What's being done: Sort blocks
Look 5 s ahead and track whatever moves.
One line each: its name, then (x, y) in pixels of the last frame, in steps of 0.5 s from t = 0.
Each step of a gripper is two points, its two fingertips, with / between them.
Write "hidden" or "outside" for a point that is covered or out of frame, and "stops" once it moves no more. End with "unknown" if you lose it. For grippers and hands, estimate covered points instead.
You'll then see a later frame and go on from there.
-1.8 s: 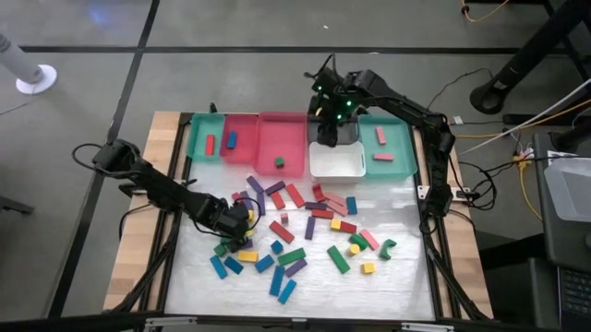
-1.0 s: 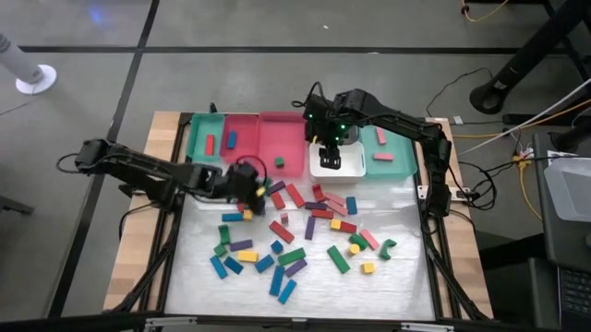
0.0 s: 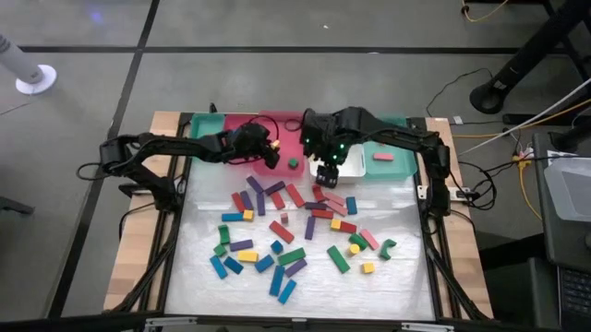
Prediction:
purple rectangular block: (310, 228) (310, 228) (310, 228) hidden hidden hidden hidden hidden hidden hidden (331, 131)
robot's left gripper: (272, 141)/(279, 148) (272, 141)/(279, 148) (271, 143)/(278, 150) (269, 145)/(276, 152) (269, 148)/(276, 155) (262, 134)/(267, 140) (246, 126)/(251, 132) (236, 145)/(240, 150) (237, 174)/(238, 181) (237, 190)/(237, 198) (245, 201)/(243, 210)
robot's right gripper: (324, 176)/(328, 165) (310, 196)/(323, 193) (304, 220)/(316, 220) (305, 226)/(317, 226) (307, 230)/(313, 230) (302, 206)/(309, 206) (315, 143)/(322, 142) (331, 112)/(336, 110) (327, 121)/(332, 119) (324, 124)/(335, 118) (319, 130)/(330, 124)

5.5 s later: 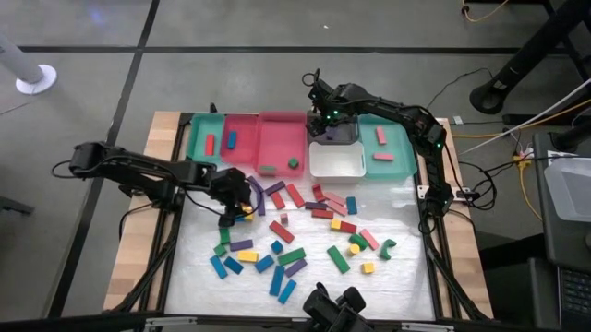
small yellow block: (248, 215) hidden hidden hidden hidden hidden hidden hidden (295, 141) (320, 154) (320, 172)
robot's left gripper: (250, 206)/(248, 214) (251, 209)/(248, 217) (254, 210)/(252, 218) (258, 211)/(256, 218) (258, 210)/(257, 216) (260, 207)/(258, 220) (261, 210)/(259, 217) (273, 187)/(272, 194) (298, 140)/(299, 147) (323, 153)/(324, 160) (321, 151)/(324, 162)
robot's right gripper: (319, 130)/(330, 124) (319, 130)/(330, 124) (319, 130)/(330, 124) (319, 131)/(330, 125) (317, 132)/(328, 126) (317, 132)/(328, 126) (321, 125)/(332, 118) (335, 147)/(344, 137) (336, 184)/(350, 175) (335, 205)/(352, 202) (329, 222)/(346, 221)

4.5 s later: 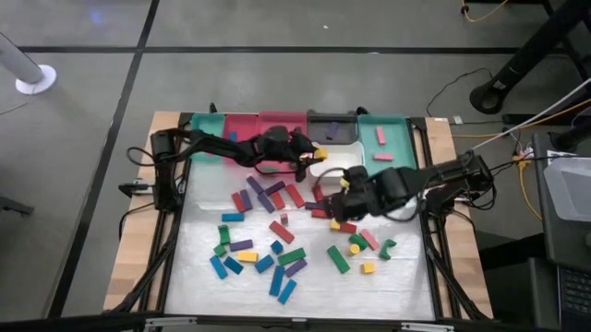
small yellow block: (320, 154) (320, 172) stops
robot's left gripper: (323, 153)/(324, 160) (321, 151)/(324, 162) (295, 145)/(296, 157) (273, 149)/(274, 161) (267, 155)/(268, 166) stops
robot's right gripper: (335, 205)/(352, 202) (329, 222)/(346, 221) (326, 220)/(343, 220) (331, 223)/(346, 221) (347, 226)/(362, 220) (320, 233)/(334, 232) (327, 223)/(342, 224) (325, 224)/(339, 226) (324, 221)/(338, 222) (319, 220)/(333, 222) (331, 219)/(345, 220)

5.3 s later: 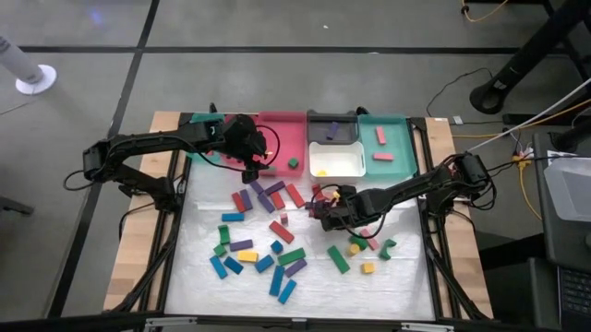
robot's left gripper: (267, 156)/(268, 167) (266, 156)/(268, 167) (266, 156)/(268, 167) (267, 156)/(268, 167) (267, 156)/(268, 167) (267, 156)/(268, 167) (260, 160)/(261, 171) (250, 167)/(249, 179) (251, 179)/(249, 191) (247, 207)/(244, 219) (249, 245)/(245, 258)
robot's right gripper: (324, 213)/(338, 215) (317, 214)/(331, 217) (318, 216)/(332, 220) (320, 224)/(334, 227) (324, 221)/(338, 224) (325, 222)/(337, 225) (325, 218)/(332, 220) (327, 173)/(333, 175) (334, 149)/(343, 151) (334, 151)/(343, 152) (324, 181)/(331, 177)

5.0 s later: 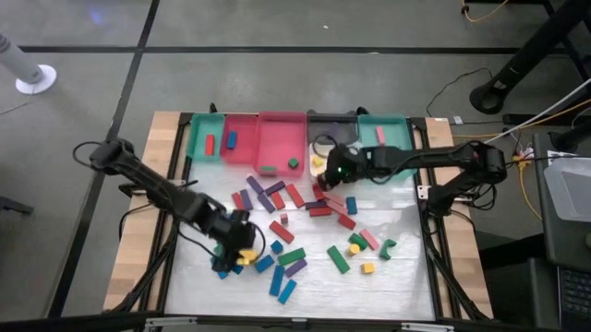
yellow rectangular block: (248, 256) hidden hidden hidden (256, 242) (264, 231) (282, 204) (304, 173) (322, 157) (331, 162) (331, 162)
robot's left gripper: (249, 244)/(245, 257) (250, 247)/(247, 259) (254, 253)/(252, 260) (254, 256)/(253, 263) (260, 236)/(259, 243) (264, 229)/(264, 236) (296, 168)/(299, 175) (318, 150)/(321, 155) (319, 154)/(324, 162) (319, 149)/(324, 159) (319, 147)/(325, 157)
robot's right gripper: (325, 179)/(332, 174) (312, 225)/(316, 216) (315, 249)/(315, 238) (323, 245)/(327, 236) (328, 251)/(334, 244) (332, 252)/(338, 245) (332, 253)/(338, 245) (331, 254)/(337, 247) (332, 255)/(338, 248) stops

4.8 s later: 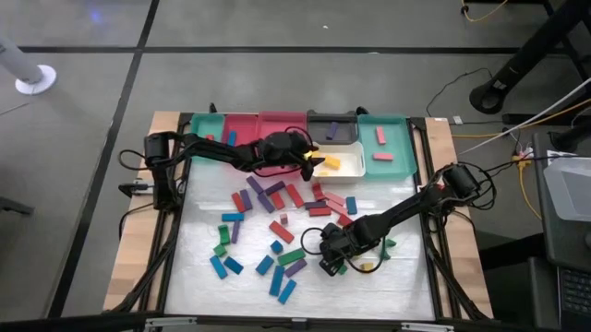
green rectangular block: (336, 261) (335, 261) (335, 265) (337, 264) (338, 263) (338, 262) (332, 254) (306, 218) (292, 181) (287, 170) (284, 160)
robot's left gripper: (319, 149)/(324, 158) (318, 142)/(323, 152) (304, 152)/(309, 163) (303, 167)/(306, 179) (304, 172)/(307, 184) (303, 172)/(306, 184) (274, 170)/(277, 183) (239, 173)/(244, 184) (238, 171)/(243, 183) (223, 176)/(227, 188) (215, 189)/(227, 192)
robot's right gripper: (331, 260)/(337, 253) (329, 261)/(335, 254) (330, 262)/(336, 255) (326, 264)/(333, 258) (328, 260)/(335, 254) (331, 256)/(336, 251) (323, 250)/(325, 249) (293, 211)/(295, 209) (283, 159)/(286, 158) (281, 147)/(284, 146) (282, 142)/(288, 140)

